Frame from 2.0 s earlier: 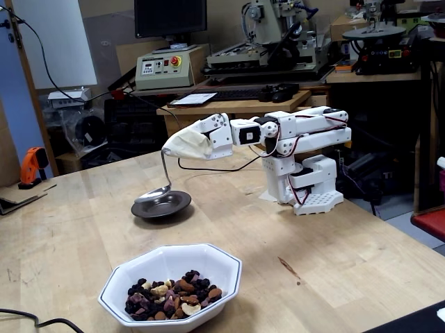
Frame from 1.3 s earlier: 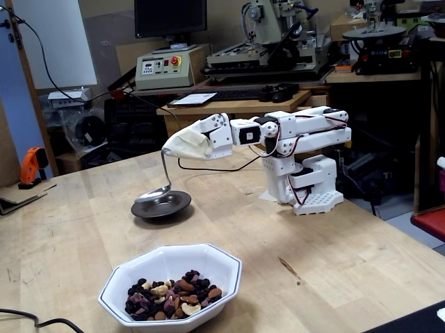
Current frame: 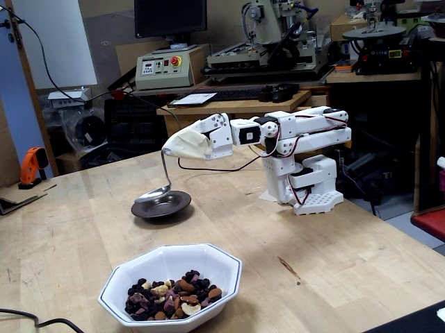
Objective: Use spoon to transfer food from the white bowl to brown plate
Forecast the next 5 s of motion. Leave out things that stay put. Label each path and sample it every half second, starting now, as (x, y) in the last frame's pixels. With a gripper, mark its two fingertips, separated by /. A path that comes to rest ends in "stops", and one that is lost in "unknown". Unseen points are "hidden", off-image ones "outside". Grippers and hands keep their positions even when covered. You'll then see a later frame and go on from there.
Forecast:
bent metal spoon: (161, 182) (161, 182) (161, 182) (150, 185) (139, 188) (133, 197) (141, 201) (158, 224) (147, 212) (141, 206) (153, 225)
white taped gripper: (163, 148)/(165, 153) (163, 148)/(165, 153) (163, 148)/(165, 153) (152, 151)/(153, 157) (140, 154)/(142, 160) (132, 164)/(135, 170) (145, 170)/(148, 176) (162, 190)/(166, 196) (153, 177)/(156, 182) (148, 170)/(150, 176) (158, 188)/(161, 194)

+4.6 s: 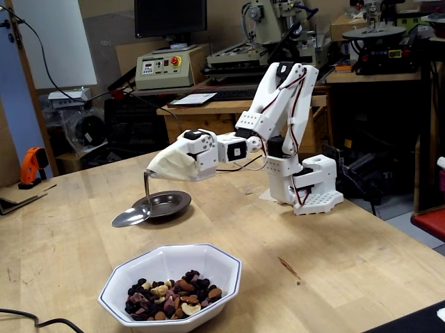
bent metal spoon: (140, 205) (156, 230) (171, 247) (183, 252) (183, 251) (185, 262) (187, 270) (181, 269) (165, 262) (155, 242) (156, 242)
white taped gripper: (147, 169)/(149, 175) (160, 193)/(163, 198) (173, 210)/(176, 215) (185, 215)/(188, 220) (188, 216)/(191, 221) (191, 224)/(193, 229) (197, 234)/(199, 240) (196, 235)/(196, 241) (183, 233)/(184, 238) (175, 213)/(176, 219) (176, 215)/(177, 221)

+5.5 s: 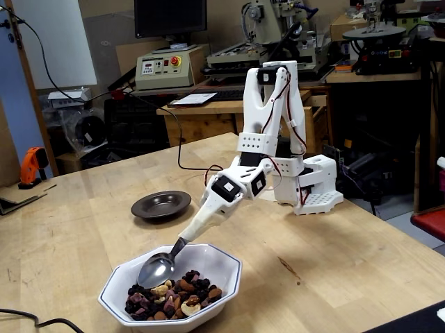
bent metal spoon: (165, 261) (173, 263) (171, 268) (168, 272) (165, 270) (161, 268) (160, 266) (168, 268) (165, 273) (160, 278) (165, 283)
white octagonal bowl: (171, 287) (171, 287) (171, 287) (171, 287) (171, 287) (171, 287) (171, 287) (171, 287) (168, 291) (164, 294) (160, 297)
portion of nuts and raisins: (160, 296) (160, 296) (160, 299) (160, 301) (160, 301) (160, 300) (160, 300) (160, 300) (158, 303) (154, 307) (154, 310)
white taped gripper: (183, 235)/(184, 241) (198, 242)/(197, 248) (194, 244)/(194, 249) (190, 245)/(191, 250) (187, 244)/(187, 249) (183, 242)/(184, 248) (182, 242)/(183, 247) (193, 244)/(193, 250) (190, 252)/(191, 257) (186, 255)/(187, 261) (183, 255)/(186, 260)

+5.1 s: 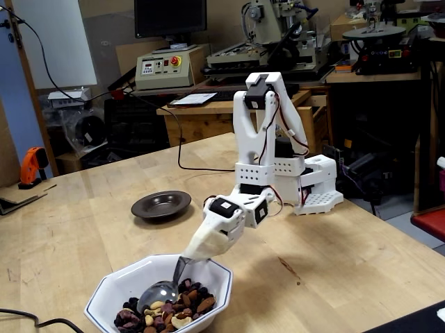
bent metal spoon: (167, 284) (176, 286) (178, 285) (168, 277) (154, 266) (132, 240) (111, 216) (96, 202) (99, 197) (111, 194) (114, 179)
portion of nuts and raisins: (154, 310) (159, 311) (161, 313) (157, 303) (143, 286) (120, 257) (96, 231) (82, 215) (87, 210) (101, 205) (104, 190)
white taped gripper: (183, 255)/(186, 260) (181, 252)/(184, 257) (177, 250)/(181, 255) (165, 240)/(169, 246) (153, 225)/(157, 230) (136, 198)/(139, 204) (118, 177)/(121, 182) (104, 167)/(106, 173) (104, 166)/(106, 172) (114, 165)/(116, 170) (117, 152)/(119, 158)

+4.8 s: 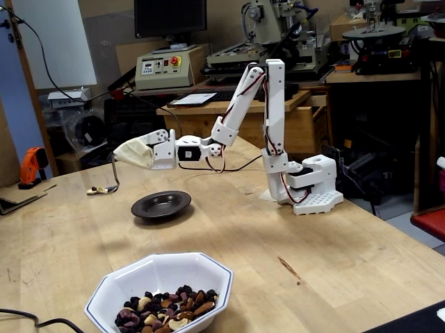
bent metal spoon: (109, 180) (121, 179) (132, 178) (144, 176) (149, 170) (147, 158) (148, 159) (149, 160) (154, 171) (158, 177) (156, 175)
portion of nuts and raisins: (99, 190) (111, 189) (123, 187) (134, 185) (141, 178) (140, 166) (141, 166) (142, 167) (149, 178) (152, 184) (148, 187)
white taped gripper: (113, 153)/(115, 158) (124, 152)/(125, 157) (134, 151)/(135, 157) (145, 149)/(146, 154) (153, 143)/(154, 149) (152, 135)/(154, 140) (152, 135)/(154, 141) (153, 137)/(154, 142) (155, 149)/(157, 154) (156, 157)/(158, 161) (155, 157)/(157, 162)

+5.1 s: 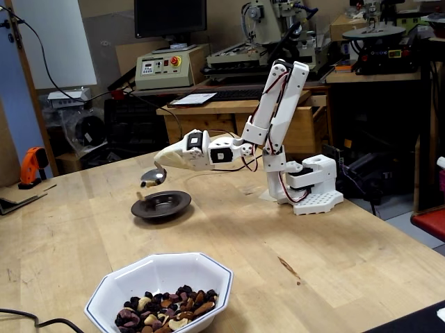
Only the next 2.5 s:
portion of nuts and raisins: (147, 188) (158, 207) stops

